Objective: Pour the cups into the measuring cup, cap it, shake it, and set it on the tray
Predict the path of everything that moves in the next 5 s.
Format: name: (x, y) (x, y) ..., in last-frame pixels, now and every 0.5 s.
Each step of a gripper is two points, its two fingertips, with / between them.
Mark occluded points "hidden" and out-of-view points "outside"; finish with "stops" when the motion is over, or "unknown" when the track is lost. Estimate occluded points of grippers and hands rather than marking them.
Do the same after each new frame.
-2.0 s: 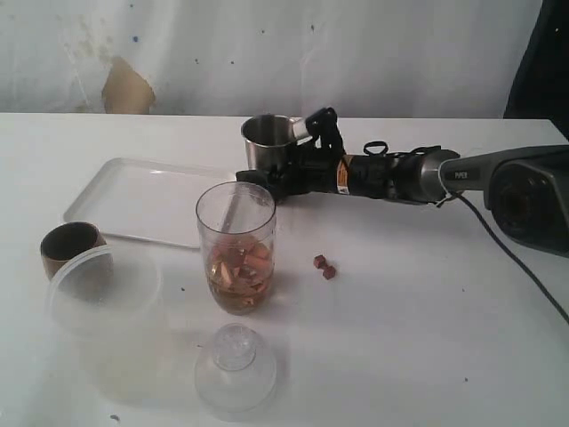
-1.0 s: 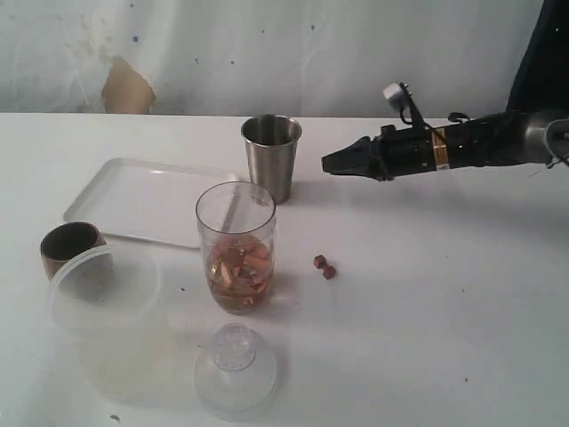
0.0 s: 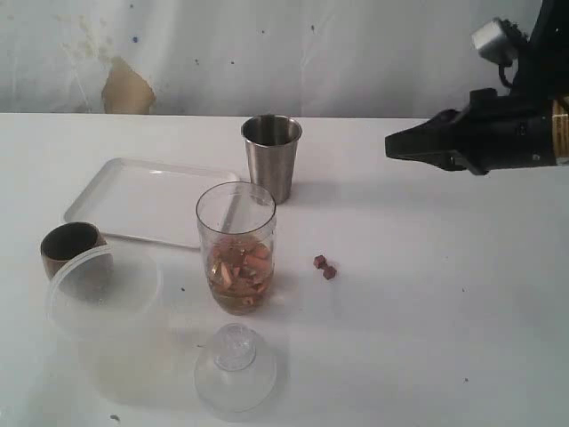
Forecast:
clear domed lid: (236, 371) (236, 371) (236, 371) (236, 371) (236, 371) (237, 371) (242, 372) (224, 290) (206, 196) (222, 178) (235, 191)
robot's right gripper: (379, 146)/(379, 146) (457, 141)/(457, 141) (442, 266)/(442, 266) (247, 367)/(291, 319) (206, 363)/(257, 319) (210, 366)/(257, 325) (215, 366)/(253, 333) (225, 321)/(268, 281) (168, 155)/(214, 128) (206, 157)/(246, 133) (214, 177)/(253, 152)

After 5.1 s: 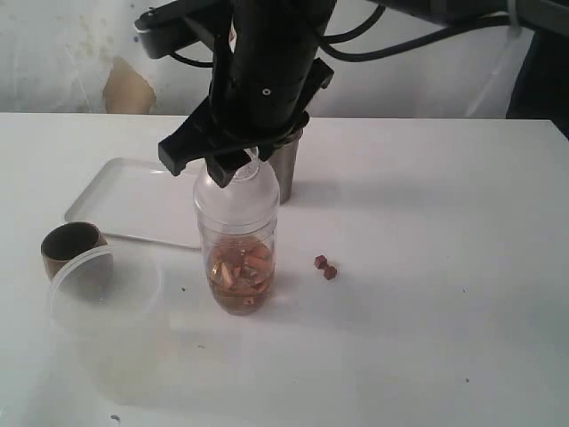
clear domed lid: (236, 194) (236, 203) (232, 198) (224, 186) (216, 183) (213, 183) (215, 180) (215, 180) (213, 181) (228, 167) (230, 171)
clear measuring cup: (238, 252) (238, 254) (235, 250) (226, 240) (220, 237) (218, 236) (219, 235) (219, 235) (218, 234) (225, 228) (227, 230)
robot's right gripper: (214, 177)/(253, 152) (214, 189)/(252, 164) (213, 192)/(250, 167) (210, 196)/(246, 170) (200, 183)/(251, 146) (151, 156)/(207, 116) (135, 161)/(191, 115) (143, 149)/(198, 105) (159, 154)/(193, 129) (194, 138)/(229, 124) (196, 135)/(232, 121)

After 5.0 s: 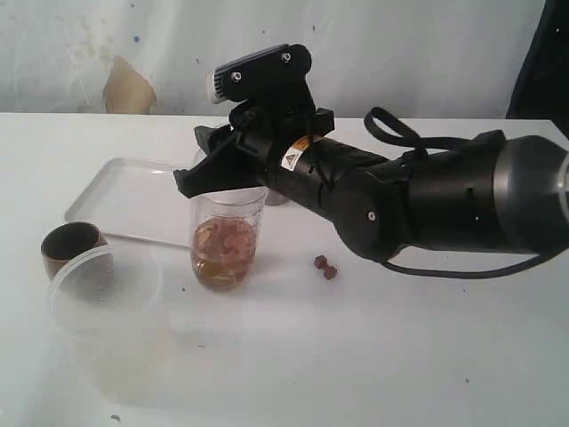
clear domed lid: (230, 171) (230, 181) (207, 199) (204, 201) (201, 206) (204, 207) (200, 209) (194, 210) (188, 212) stops
clear measuring cup: (227, 230) (229, 242) (210, 259) (208, 260) (206, 264) (207, 266) (204, 268) (200, 270) (196, 272) stops
robot's right gripper: (196, 135)/(232, 121) (191, 148)/(226, 130) (159, 172)/(195, 151) (159, 189)/(196, 168) (161, 200)/(199, 183) (157, 200)/(201, 179) (144, 252)/(225, 201) (169, 266)/(249, 212) (188, 299)/(261, 246) (158, 289)/(230, 241) (146, 284)/(211, 242)

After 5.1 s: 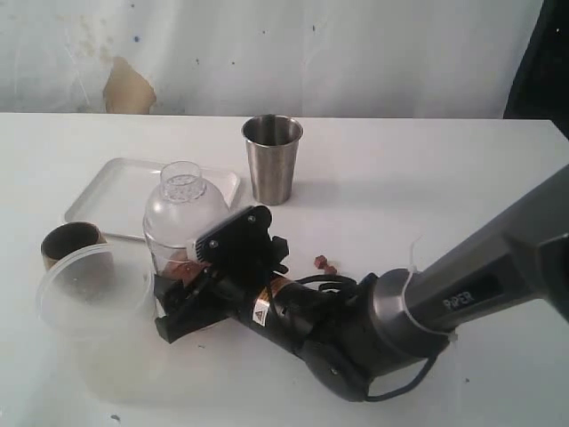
clear domed lid: (185, 209) (236, 135) (316, 69) (290, 102) (278, 102) (238, 118) (246, 98) (245, 125) (166, 165) (130, 195) (126, 206)
clear measuring cup: (193, 270) (258, 203) (304, 173) (307, 197) (297, 196) (284, 206) (313, 180) (373, 176) hidden (250, 183) (241, 181)
robot's right gripper: (148, 282)/(208, 243) (209, 210)/(273, 173) (255, 167)/(327, 154) (255, 207)/(319, 171) (279, 163)/(348, 159) (237, 228)/(291, 168) (244, 197)/(300, 145) (292, 199)/(336, 129) (258, 223)/(270, 138) (240, 228)/(221, 142) (242, 218)/(210, 133)

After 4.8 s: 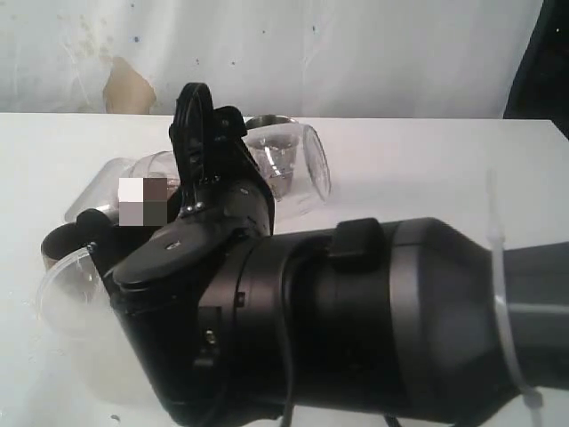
clear domed lid: (135, 194) (111, 224) (132, 228) (118, 226) (104, 221) (98, 214) (92, 209) (86, 206) (86, 184) (107, 101) (227, 24)
clear measuring cup: (249, 176) (229, 189) (233, 165) (214, 156) (198, 143) (192, 130) (187, 120) (187, 122) (205, 149) (207, 157) (264, 138)
robot's right gripper: (243, 217)/(214, 133) (226, 233)/(181, 148) (243, 209)/(175, 136) (227, 195)/(149, 129) (209, 178)/(121, 114) (202, 166)/(111, 103) (199, 159)/(105, 97) (198, 160)/(105, 96) (202, 189)/(159, 96) (181, 204)/(220, 116) (211, 134)/(293, 103)

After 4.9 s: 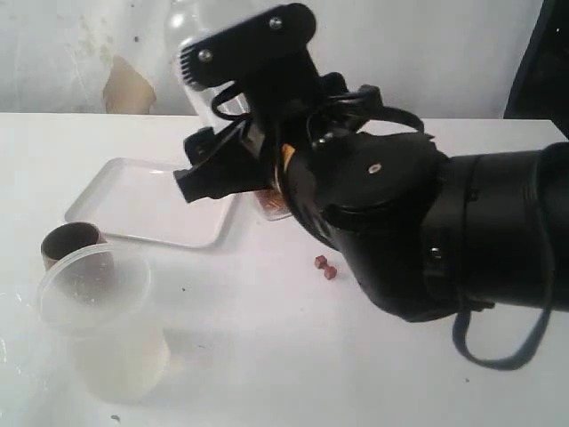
clear domed lid: (212, 22) (274, 31) hidden hidden (71, 2) (118, 36) (141, 75) (137, 88) (127, 96) (112, 104) (133, 119)
clear measuring cup: (258, 138) (263, 124) (225, 95) (187, 66) (129, 72) (136, 116) (155, 146) (157, 152) (148, 159) (133, 169) (148, 180)
robot's right gripper: (199, 138)/(281, 100) (275, 98)/(360, 95) outside (121, 47)/(192, 53) (93, 111)/(145, 66) (91, 86)/(152, 66) (120, 155)/(172, 129) (119, 156)/(171, 125) (120, 159)/(170, 128) (96, 173)/(148, 141) (114, 182)/(166, 155)

